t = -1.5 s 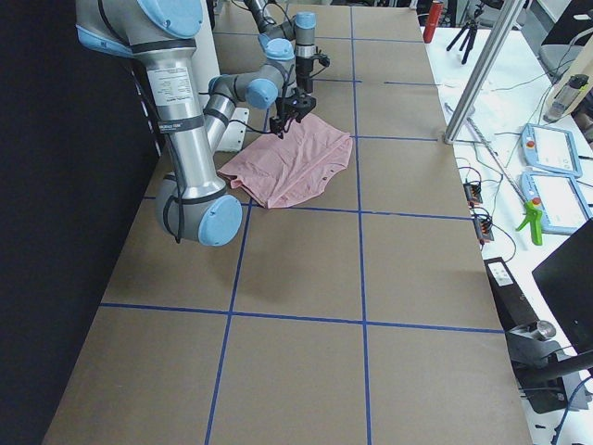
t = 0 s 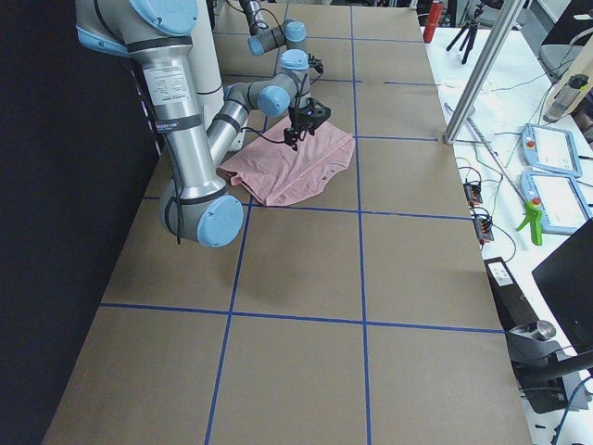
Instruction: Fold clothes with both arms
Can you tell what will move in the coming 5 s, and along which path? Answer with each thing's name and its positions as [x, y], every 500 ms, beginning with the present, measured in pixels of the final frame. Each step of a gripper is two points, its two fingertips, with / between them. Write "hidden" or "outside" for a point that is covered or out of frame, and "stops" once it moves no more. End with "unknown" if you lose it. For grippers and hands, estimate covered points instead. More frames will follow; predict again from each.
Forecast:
pink shirt: [292, 160] [307, 150] [323, 140] [331, 135] stops
robot's left gripper: [301, 106]/[301, 106] [323, 96]/[323, 97] [361, 99]/[361, 99] [382, 100]/[382, 100] [371, 88]/[373, 89] [368, 86]/[370, 87] stops
robot's right gripper: [311, 136]/[296, 150] [312, 137]/[296, 151] [313, 137]/[296, 150] [312, 129]/[296, 143] [298, 125]/[284, 138] [291, 132]/[278, 145] [287, 140]/[275, 151] [282, 144]/[273, 153] [280, 145]/[271, 153] stops

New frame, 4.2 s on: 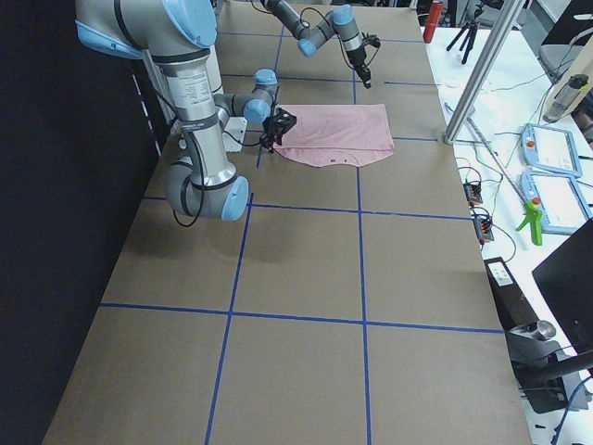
robot's left gripper: [366, 87]/[369, 89] [366, 87]/[368, 89] [366, 87]/[368, 89] [366, 87]/[368, 89] [366, 87]/[368, 89] [366, 87]/[368, 88] [358, 90]/[360, 91] [312, 97]/[315, 98] [286, 102]/[290, 105] [279, 104]/[283, 107] [275, 105]/[279, 108]
robot's right gripper: [280, 145]/[271, 153] [278, 146]/[271, 153] [277, 145]/[272, 151] [277, 146]/[272, 152] [278, 147]/[273, 153] [277, 148]/[277, 148] [277, 140]/[277, 140] stops

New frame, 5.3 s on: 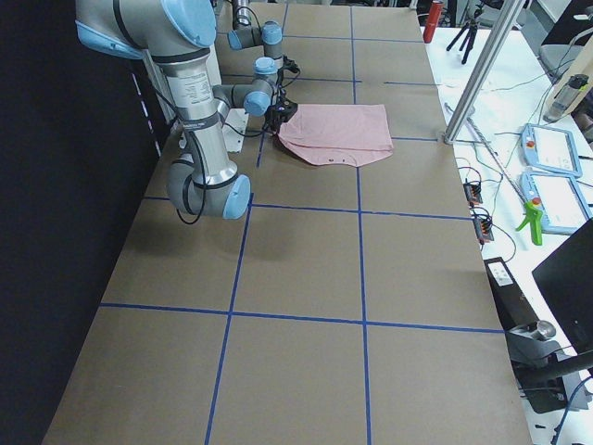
pink shirt: [334, 133] [327, 134] [325, 135] [331, 136] [340, 137] [346, 137] stops
robot's left gripper: [276, 106]/[278, 107] [275, 101]/[275, 101] [274, 91]/[274, 91] [314, 86]/[314, 86] [344, 92]/[344, 92] [357, 94]/[357, 94] [372, 99]/[373, 99] [384, 91]/[387, 93] [383, 63]/[384, 66] [378, 21]/[376, 24] outside
robot's right gripper: [276, 136]/[276, 136] [272, 136]/[272, 137] [268, 123]/[267, 123] [303, 119]/[303, 119] [350, 120]/[349, 120] [373, 127]/[372, 128] [385, 136]/[379, 140] [406, 139]/[390, 153] [411, 181]/[400, 200] [414, 245]/[413, 273] [376, 278]/[377, 310]

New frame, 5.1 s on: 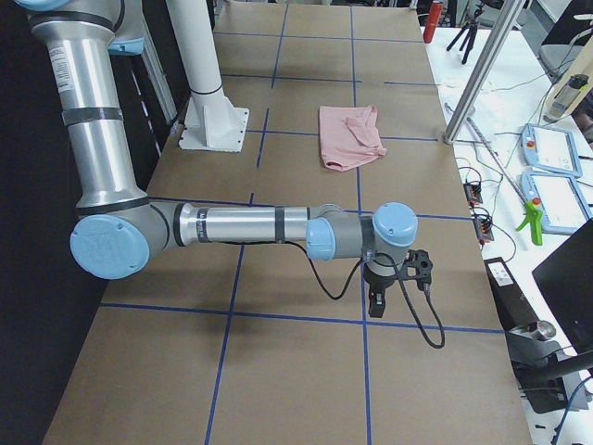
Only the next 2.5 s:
robot's left gripper: outside outside outside/[345, 0] outside outside outside
robot's right gripper: [372, 279]/[372, 311] [361, 278]/[362, 309] [359, 275]/[359, 307] [356, 271]/[355, 302] stops

